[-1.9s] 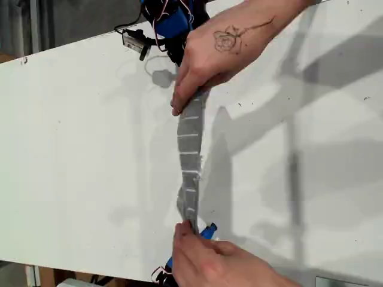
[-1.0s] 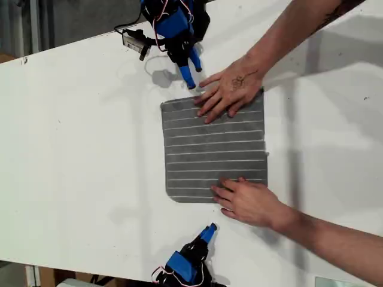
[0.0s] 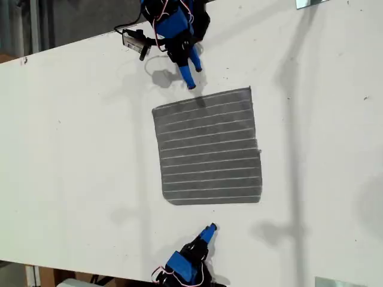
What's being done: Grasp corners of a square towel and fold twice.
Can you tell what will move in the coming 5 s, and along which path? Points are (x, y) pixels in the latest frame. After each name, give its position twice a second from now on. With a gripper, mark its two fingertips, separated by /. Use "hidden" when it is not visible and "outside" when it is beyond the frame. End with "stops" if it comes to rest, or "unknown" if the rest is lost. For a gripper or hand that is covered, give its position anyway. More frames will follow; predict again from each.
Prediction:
left gripper: (192, 87)/(199, 71) (192, 87)/(199, 71) (187, 89)/(196, 72) (188, 91)/(196, 74) (208, 115)/(205, 101) (242, 107)/(232, 98) (259, 101)/(246, 91) (257, 101)/(245, 94) (251, 117)/(242, 106) (238, 105)/(233, 103) (238, 105)/(233, 104)
right gripper: (214, 225)/(209, 227) (214, 225)/(209, 227) (210, 222)/(209, 224) (201, 220)/(202, 225) (197, 219)/(199, 223) (197, 218)/(199, 223) (196, 217)/(198, 222) (197, 217)/(199, 222) (198, 218)/(200, 222) (200, 219)/(203, 224) (206, 210)/(211, 219)

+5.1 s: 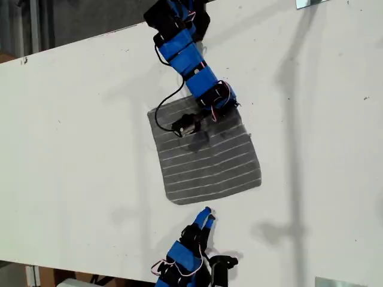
right gripper: (208, 208)/(212, 217) (234, 191)/(235, 202) (253, 178)/(253, 190) (265, 176)/(266, 188) (261, 182)/(264, 192) (248, 195)/(250, 199) (250, 190)/(253, 194) (253, 185)/(256, 189) (258, 182)/(261, 185) (261, 181)/(263, 183) (257, 179)/(259, 182)

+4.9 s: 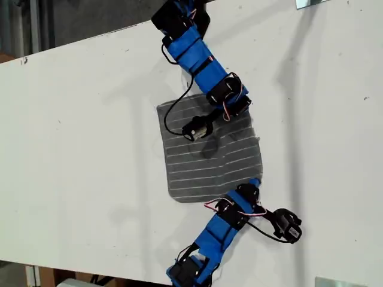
gray striped towel: (209, 146) (210, 147) (211, 148) (207, 148) (198, 148) (189, 148) (184, 147) stops
left gripper: (244, 103)/(241, 102) (245, 103)/(241, 103) (245, 104)/(242, 103) (240, 101)/(237, 100) (215, 105)/(213, 103) (188, 111)/(186, 107) (175, 112)/(174, 108) (176, 111)/(174, 107) (176, 110)/(175, 107) (188, 109)/(186, 105) (195, 113)/(189, 98)
right gripper: (257, 179)/(259, 182) (257, 179)/(259, 181) (254, 179)/(256, 182) (245, 184)/(248, 187) (220, 187)/(221, 190) (193, 190)/(193, 192) (179, 190)/(179, 193) (176, 189)/(176, 192) (173, 187)/(174, 191) (181, 190)/(181, 193) (186, 187)/(184, 198)

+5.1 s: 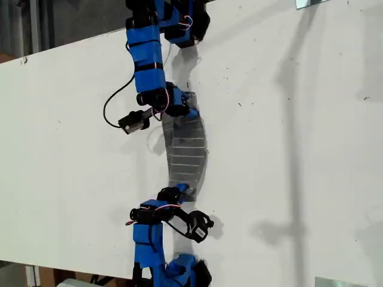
gray striped towel: (184, 146) (185, 144) (185, 145) (185, 145) (185, 145) (182, 138) (179, 131) (175, 121) (172, 120) (172, 129) (174, 139)
left gripper: (197, 114)/(189, 96) (176, 105)/(168, 89) (175, 103)/(166, 87) (182, 108)/(174, 86) (187, 110)/(178, 85) (182, 103)/(176, 86) (176, 96)/(174, 86) (168, 86)/(168, 81) (162, 90)/(162, 85) (158, 111)/(159, 105) (165, 131)/(164, 126)
right gripper: (187, 186)/(184, 199) (178, 187)/(176, 201) (160, 198)/(160, 212) (168, 207)/(169, 221) (175, 203)/(176, 216) (178, 202)/(178, 216) (180, 202)/(181, 216) (182, 201)/(182, 214) (184, 199)/(185, 212) (188, 198)/(188, 211) (191, 196)/(192, 209)

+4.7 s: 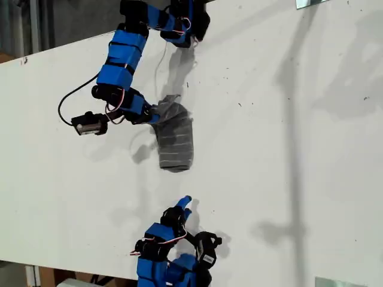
gray striped towel: (172, 134) (175, 141) (174, 146) (175, 158) (178, 160) (182, 160) stops
left gripper: (158, 119)/(159, 114) (168, 137)/(166, 132) (173, 149)/(171, 143) (168, 163)/(164, 150) (179, 136)/(174, 119) (190, 106)/(185, 86) (192, 92)/(191, 74) (193, 84)/(195, 69) (197, 82)/(197, 69) stops
right gripper: (189, 198)/(190, 211) (192, 195)/(192, 208) (194, 193)/(194, 206) (194, 193)/(194, 206) (192, 200)/(192, 213) (189, 208)/(191, 220) (186, 212)/(189, 222) (183, 215)/(188, 222) (186, 214)/(189, 223) (193, 215)/(192, 223) (195, 216)/(193, 222)

